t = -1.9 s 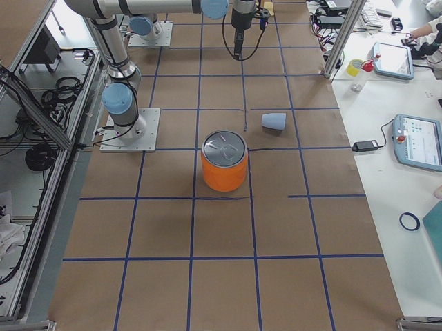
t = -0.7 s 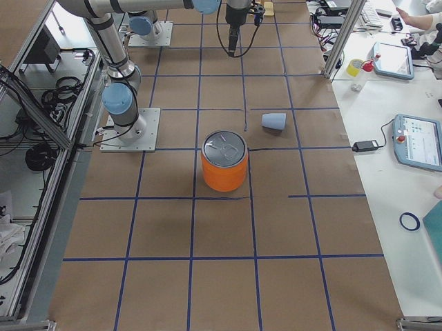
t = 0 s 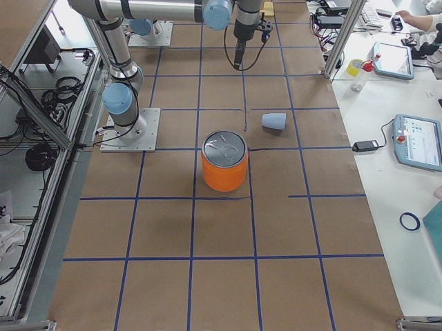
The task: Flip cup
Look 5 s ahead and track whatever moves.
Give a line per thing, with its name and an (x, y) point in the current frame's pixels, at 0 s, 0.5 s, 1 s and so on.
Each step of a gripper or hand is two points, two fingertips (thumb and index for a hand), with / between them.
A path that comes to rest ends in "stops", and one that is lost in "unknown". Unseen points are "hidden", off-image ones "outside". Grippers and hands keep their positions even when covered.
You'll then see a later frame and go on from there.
light blue cup: (274, 121) (274, 121) (274, 121) (274, 121) (274, 121) (277, 119) (283, 114) (281, 100) (276, 80) (268, 67) (261, 58)
person's hand: (401, 16)/(396, 12) (402, 16)/(396, 12) (404, 18)/(398, 15) (408, 24)/(403, 21) (413, 29)/(408, 28) stops
robot's right gripper: (238, 53)/(235, 67) (259, 81)/(256, 95) (270, 102)/(266, 115) (271, 112)/(268, 124) (274, 116)/(270, 128) (274, 119)/(271, 130) (282, 117)/(279, 127) (282, 96)/(284, 106) (273, 75)/(283, 80) (262, 62)/(275, 61) (252, 59)/(265, 57)

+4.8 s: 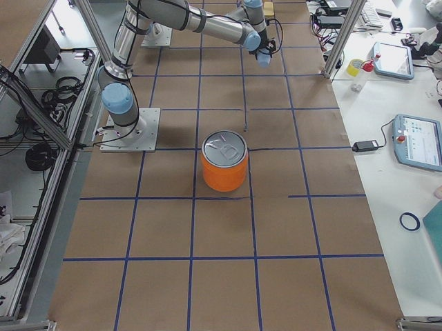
light blue cup: (263, 59) (257, 58) (254, 58) stops
robot's left gripper: outside outside outside outside outside outside outside (253, 16)/(255, 21) (254, 37)/(256, 40) (252, 46)/(255, 48) (251, 53)/(255, 52)
robot's right gripper: (256, 60)/(269, 58) (249, 59)/(262, 57) (246, 59)/(258, 57) (244, 61)/(257, 59) (246, 57)/(261, 55) (259, 51)/(275, 53) (274, 65)/(282, 77) (277, 69)/(278, 84) (275, 68)/(275, 82) (266, 65)/(265, 79) (255, 61)/(254, 75)

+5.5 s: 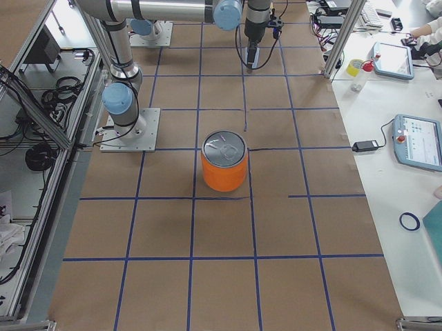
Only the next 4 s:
light blue cup: (252, 57) (261, 42) (270, 27) (270, 26) (267, 28) stops
robot's left gripper: (255, 50)/(256, 50) (263, 37)/(263, 37) (271, 24)/(271, 24) (269, 23)/(269, 23) (267, 23)/(267, 23) (266, 22)/(265, 26) (267, 7)/(266, 16) outside outside

